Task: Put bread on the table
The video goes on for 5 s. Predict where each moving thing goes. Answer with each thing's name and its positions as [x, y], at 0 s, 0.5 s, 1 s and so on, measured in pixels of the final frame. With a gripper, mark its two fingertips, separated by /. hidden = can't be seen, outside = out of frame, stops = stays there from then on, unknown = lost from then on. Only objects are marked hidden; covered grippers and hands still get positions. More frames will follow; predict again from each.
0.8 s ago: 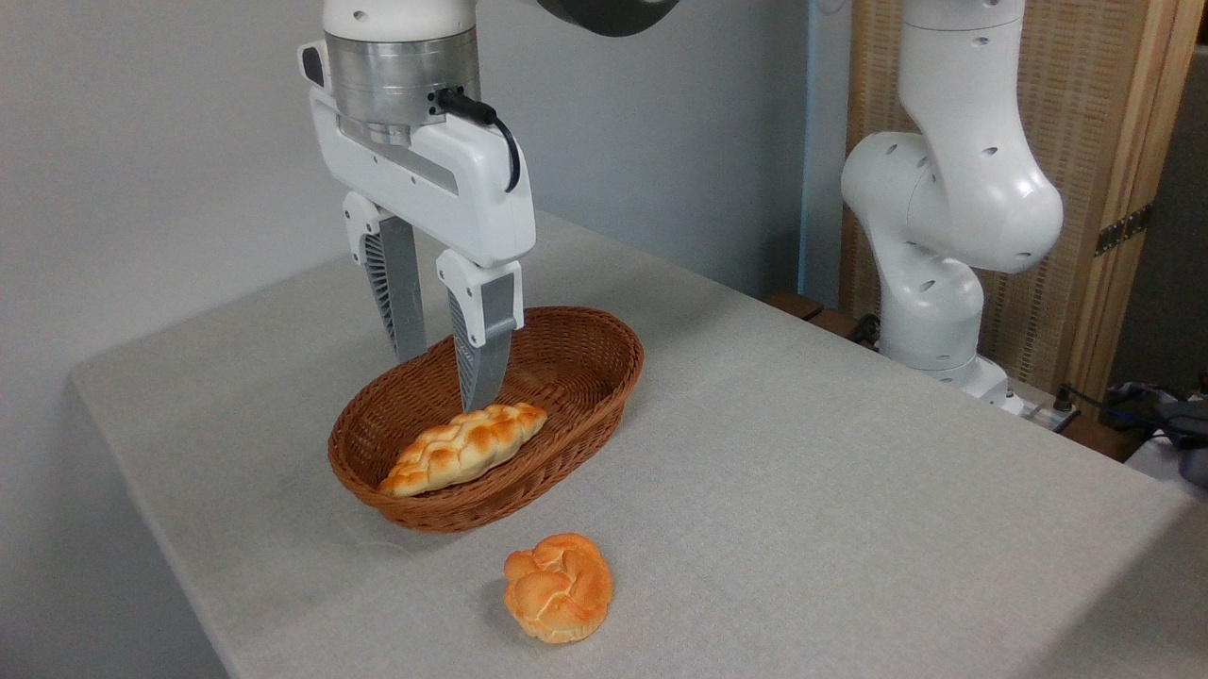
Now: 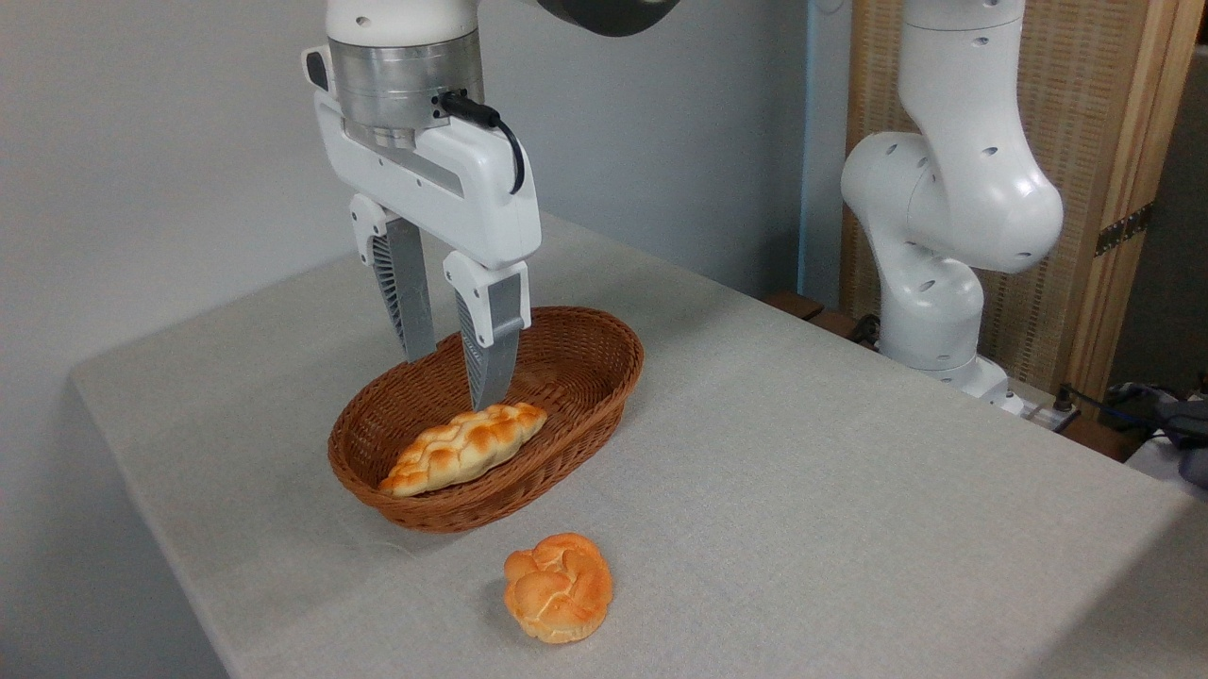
long braided bread loaf: [462, 447] [462, 447] [462, 447] [462, 447] [462, 447] [461, 445] [460, 445] [457, 436] [478, 420] [546, 421] [625, 459]
robot gripper: [419, 360]/[485, 409] [417, 360]/[483, 409] [416, 354]/[475, 401] [421, 379]/[471, 426] [434, 416]/[477, 463] [445, 435]/[481, 476] [453, 445]/[479, 473] [446, 429]/[470, 456] [465, 408]/[491, 435] [534, 408]/[565, 435] [609, 448]/[640, 477]

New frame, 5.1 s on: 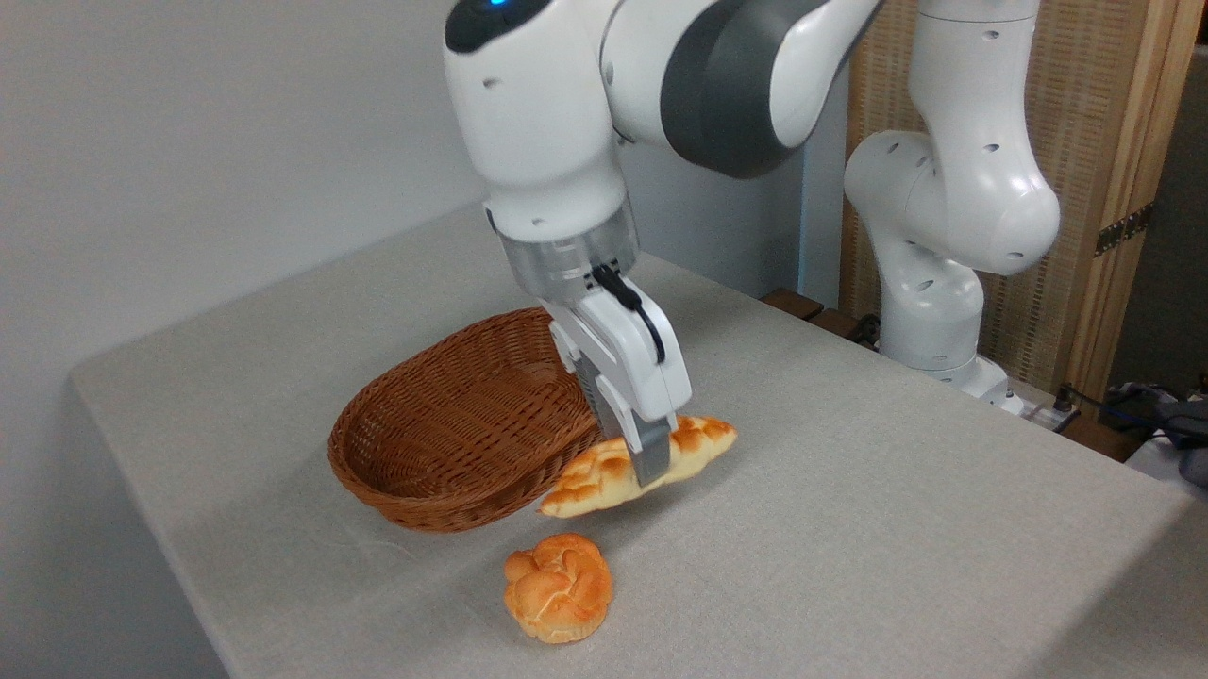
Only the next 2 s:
long braided bread loaf: [638, 466] [657, 483] [668, 524] stops
robot gripper: [621, 456]/[651, 485] [642, 473]/[672, 504] [623, 451]/[678, 517] [545, 408]/[603, 467] [468, 366]/[528, 417]

